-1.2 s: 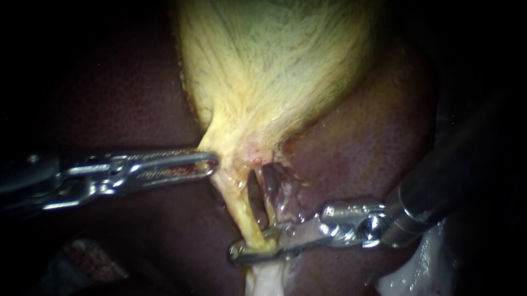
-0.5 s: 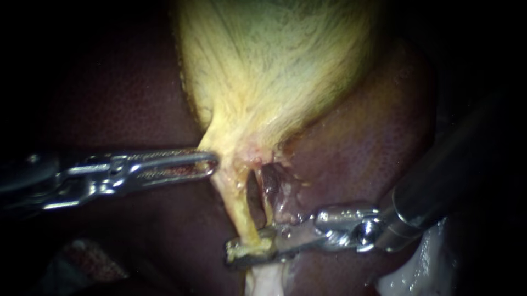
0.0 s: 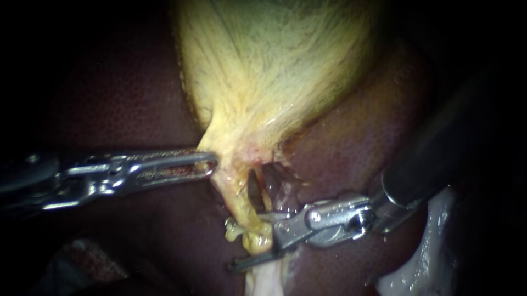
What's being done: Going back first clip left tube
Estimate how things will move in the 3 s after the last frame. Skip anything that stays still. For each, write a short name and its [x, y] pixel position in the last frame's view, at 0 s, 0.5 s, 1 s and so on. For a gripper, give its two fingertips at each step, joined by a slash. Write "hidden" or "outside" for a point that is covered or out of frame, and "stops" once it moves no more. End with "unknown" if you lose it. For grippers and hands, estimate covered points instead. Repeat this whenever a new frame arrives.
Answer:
thick yellowish tube (cystic duct): [240, 205] [239, 205] [238, 205] [237, 206] [241, 203] [250, 201] [255, 202]
left gripper: [217, 159]/[215, 168] [216, 159]/[214, 168] [215, 159]/[212, 168] [214, 160]/[211, 169] [219, 156]/[216, 165] [235, 151]/[233, 160] [247, 151]/[245, 160]
right gripper: [229, 223]/[229, 268] [241, 214]/[243, 260] [253, 204]/[258, 252] [291, 180]/[295, 232] [323, 162]/[327, 219] [321, 168]/[327, 225] [321, 168]/[327, 225]

